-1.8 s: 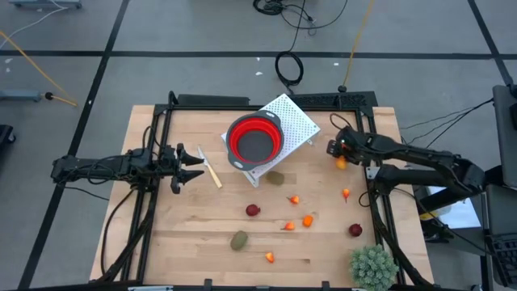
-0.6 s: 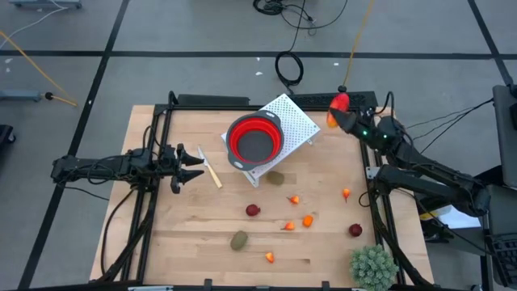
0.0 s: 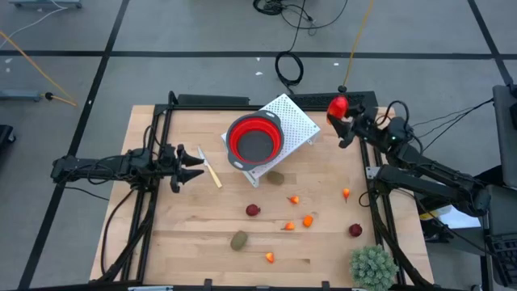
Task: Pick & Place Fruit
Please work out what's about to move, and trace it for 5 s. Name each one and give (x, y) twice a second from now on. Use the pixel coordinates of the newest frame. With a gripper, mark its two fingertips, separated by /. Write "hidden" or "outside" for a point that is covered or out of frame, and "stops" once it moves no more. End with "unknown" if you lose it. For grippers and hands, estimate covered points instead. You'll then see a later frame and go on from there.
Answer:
red-orange mango: (337, 110) (337, 112) (336, 113) (352, 126) (368, 138) (352, 133) (336, 128) (313, 133) (303, 139) stops
robot's left gripper: (205, 162)/(204, 171) (205, 164)/(204, 170) (205, 165)/(204, 169) (205, 164)/(204, 169) (205, 164)/(204, 169) (205, 164)/(204, 169) (201, 151)/(198, 158) (205, 141)/(205, 150) (226, 138)/(228, 148) (248, 140)/(251, 151) (267, 143)/(270, 155)
robot's right gripper: (327, 114)/(332, 104) (326, 115)/(334, 102) (326, 115)/(334, 102) (328, 136)/(326, 123) (368, 146)/(355, 132) (376, 148)/(361, 134) (332, 131)/(325, 123) (302, 137)/(301, 130) (293, 144)/(296, 136) (291, 149)/(295, 138) (295, 144)/(302, 132)

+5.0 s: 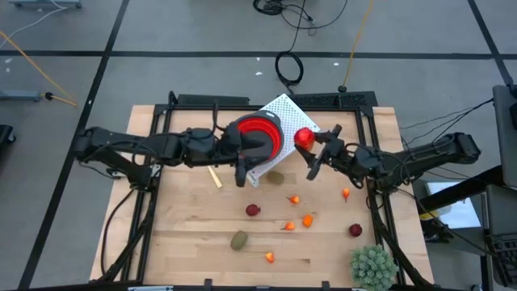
red-orange mango: (305, 140) (313, 136) (312, 140) (312, 143) (309, 145) (303, 148) (302, 149) (302, 149) (301, 148) (300, 146) (289, 137)
robot's left gripper: (267, 143)/(270, 155) (285, 138)/(291, 150) (291, 138)/(298, 151) (294, 143)/(299, 156) (290, 134)/(301, 155) (297, 135)/(308, 157) (298, 137)/(309, 158) (300, 140)/(306, 153) (300, 141)/(306, 153) (300, 139)/(305, 151) (285, 126)/(292, 137)
robot's right gripper: (295, 144)/(302, 132) (303, 137)/(313, 126) (303, 144)/(312, 132) (303, 145)/(312, 132) (301, 148)/(310, 135) (293, 151)/(302, 138) (293, 151)/(302, 138) (293, 151)/(302, 138) (291, 155)/(301, 140) (297, 148)/(310, 134) (308, 145)/(322, 134)

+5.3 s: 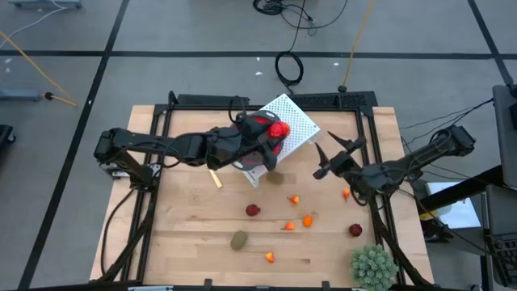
red-orange mango: (279, 130) (275, 132) (274, 131) (272, 132) (263, 129) (252, 126) (248, 134) (248, 139) (249, 141) (250, 142) (253, 142)
robot's left gripper: (276, 123)/(285, 133) (273, 124)/(281, 132) (272, 121)/(280, 127) (268, 125)/(277, 128) (261, 120)/(269, 121) (250, 117)/(259, 117) (249, 125)/(258, 124) (246, 131)/(256, 130) (247, 133)/(257, 132) (248, 134)/(258, 133) (248, 133)/(261, 133)
robot's right gripper: (317, 141)/(328, 132) (332, 135)/(334, 133) (332, 154)/(332, 154) (340, 163)/(340, 163) (340, 164)/(340, 164) (340, 164)/(340, 164) (340, 164)/(340, 164) (336, 168)/(336, 168) stops

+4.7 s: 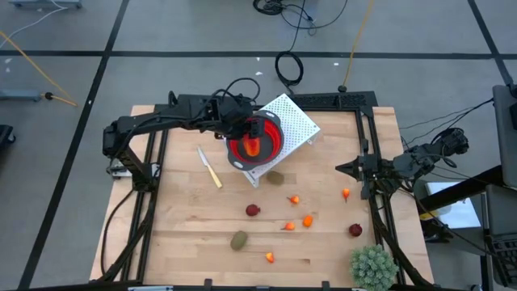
robot's left gripper: (249, 133)/(259, 132) (247, 133)/(262, 133) (247, 135)/(263, 135) (248, 140)/(261, 147) (247, 174)/(258, 188) (246, 200)/(259, 212) (247, 221)/(262, 237) (234, 230)/(249, 247) (232, 229)/(247, 246) stops

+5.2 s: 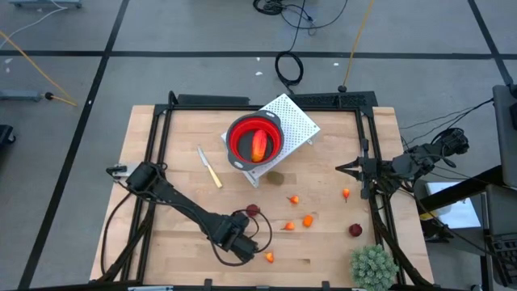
brown kiwi: hidden hidden hidden hidden hidden (269, 204) (265, 212) (260, 220) (259, 212) (263, 176) (265, 161)
robot's left gripper: (225, 230)/(240, 245) (227, 231)/(243, 246) (230, 234)/(241, 244) (230, 238)/(237, 246) (243, 221)/(250, 228) (272, 199)/(274, 213) (277, 207)/(271, 227) (261, 231)/(250, 252) (272, 194)/(265, 213) (269, 161)/(267, 164) (268, 161)/(272, 165)

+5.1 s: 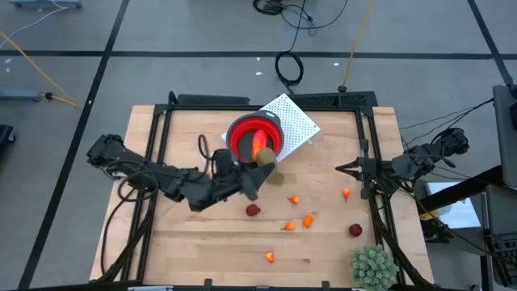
brown kiwi: (266, 161) (271, 140) (259, 123) (245, 119) hidden (245, 142) (245, 146) stops
robot's left gripper: (268, 157)/(274, 161) (270, 138)/(278, 141) (258, 125)/(267, 127) (242, 116)/(252, 120) (242, 122)/(252, 126) (244, 130)/(254, 133) (241, 135)/(252, 137) stops
robot's right gripper: (335, 169)/(335, 169) (335, 169)/(335, 168) (335, 169)/(335, 168) (336, 169)/(336, 169) (336, 169)/(336, 169) (332, 185)/(332, 185) (326, 188)/(326, 188) stops

